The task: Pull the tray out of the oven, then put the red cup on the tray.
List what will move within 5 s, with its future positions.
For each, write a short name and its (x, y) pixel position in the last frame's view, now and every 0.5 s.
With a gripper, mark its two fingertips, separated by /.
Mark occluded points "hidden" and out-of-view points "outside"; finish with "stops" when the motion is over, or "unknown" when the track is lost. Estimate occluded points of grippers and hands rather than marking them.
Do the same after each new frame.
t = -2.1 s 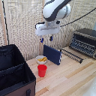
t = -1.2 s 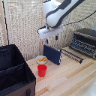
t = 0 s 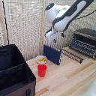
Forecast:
gripper: (63, 37)/(56, 42) (66, 36)/(60, 41) (69, 34)/(64, 41) (73, 34)/(68, 40) (77, 34)/(73, 41) (80, 36)/(76, 42) (83, 39)/(79, 45) (88, 40)/(84, 46) (88, 42)/(84, 47) (87, 45)/(86, 45) (87, 45)/(86, 45)

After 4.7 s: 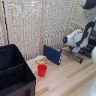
metal oven tray: (88, 42) (88, 42) (85, 43) (83, 44) stops
gripper: (87, 45)/(86, 45) (86, 45)/(86, 45) (81, 47)/(81, 47) (78, 48)/(77, 49) (78, 46)/(74, 51) (79, 37)/(74, 44) (79, 32)/(74, 38) (77, 28)/(71, 34) (75, 24)/(68, 31) (72, 26)/(64, 32) (67, 30)/(58, 36)

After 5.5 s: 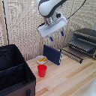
red cup: (42, 71) (42, 71) (42, 71) (42, 71) (42, 71) (43, 71) (45, 72) (46, 70) (44, 62) (44, 53) (46, 44)
gripper: (62, 35)/(53, 40) (57, 41)/(47, 45) (54, 51)/(44, 54) (55, 59)/(45, 62) (54, 66)/(45, 68) (54, 69)/(45, 72) (55, 71)/(48, 73) (51, 72)/(51, 72) (49, 62)/(49, 63) (49, 54)/(48, 54) (50, 46)/(49, 46)

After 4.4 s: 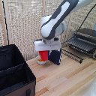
red cup: (44, 55) (45, 46) (47, 38) (52, 31) (59, 26) (68, 26) (75, 29) (80, 32) (81, 37) (81, 41) (81, 42)
gripper: (49, 55)/(48, 55) (50, 48)/(49, 48) (51, 40)/(50, 40) (55, 33)/(55, 33) (63, 29)/(63, 29) (72, 29)/(72, 29) (79, 31)/(79, 31) (85, 35)/(84, 35) (86, 40)/(86, 40) (85, 44)/(85, 43) (85, 43)/(82, 41)

